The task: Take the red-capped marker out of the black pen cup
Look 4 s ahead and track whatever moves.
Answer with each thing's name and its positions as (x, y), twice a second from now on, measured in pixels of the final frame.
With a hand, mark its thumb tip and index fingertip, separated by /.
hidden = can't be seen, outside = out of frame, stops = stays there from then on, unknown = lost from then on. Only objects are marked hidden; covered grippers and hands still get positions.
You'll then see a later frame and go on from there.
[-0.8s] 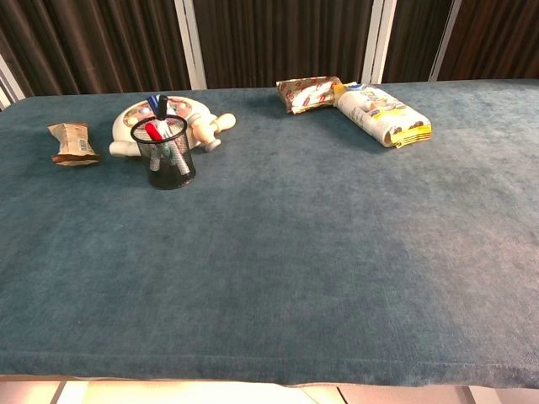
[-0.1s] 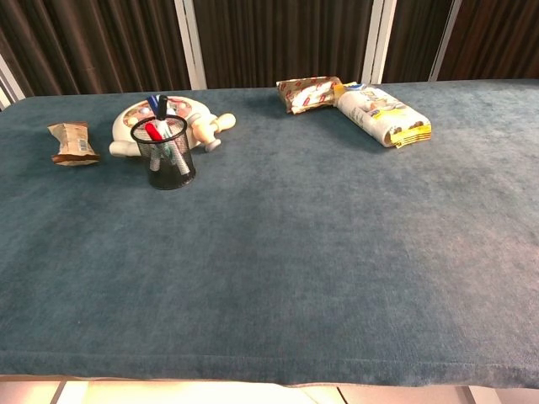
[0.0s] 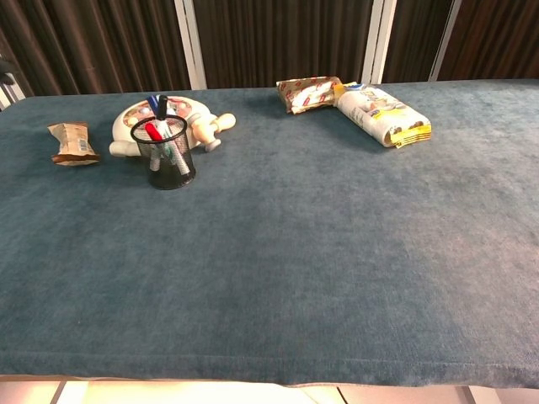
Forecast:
red-capped marker: (166, 148) (166, 148) (166, 148) (165, 149) (166, 147) (156, 122) (171, 93) (230, 124) (250, 180)
black-capped marker: (158, 134) (158, 134) (158, 134) (158, 134) (161, 135) (166, 139) (167, 143) stops
five-fingered robot hand: (13, 82)/(15, 67) (86, 111)/(96, 94) (145, 135)/(160, 116) (146, 139)/(154, 121) (149, 138)/(153, 119) (135, 110)/(138, 91) (144, 83)/(147, 60) (217, 119)/(221, 100) (231, 142)/(247, 70)

